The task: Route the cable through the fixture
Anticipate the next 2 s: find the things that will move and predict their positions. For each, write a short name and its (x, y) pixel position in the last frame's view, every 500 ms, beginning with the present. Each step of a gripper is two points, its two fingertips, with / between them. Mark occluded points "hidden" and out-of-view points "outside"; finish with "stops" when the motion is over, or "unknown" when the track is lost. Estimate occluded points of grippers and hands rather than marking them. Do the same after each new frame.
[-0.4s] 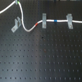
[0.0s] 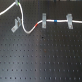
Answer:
white cable with colored bands: (35, 27) (33, 30) (34, 30) (35, 26) (35, 25)
robot gripper: (17, 6)/(18, 4) (19, 15)/(20, 13) (18, 18)/(19, 16) (16, 17)/(17, 15) (15, 16)/(16, 15)

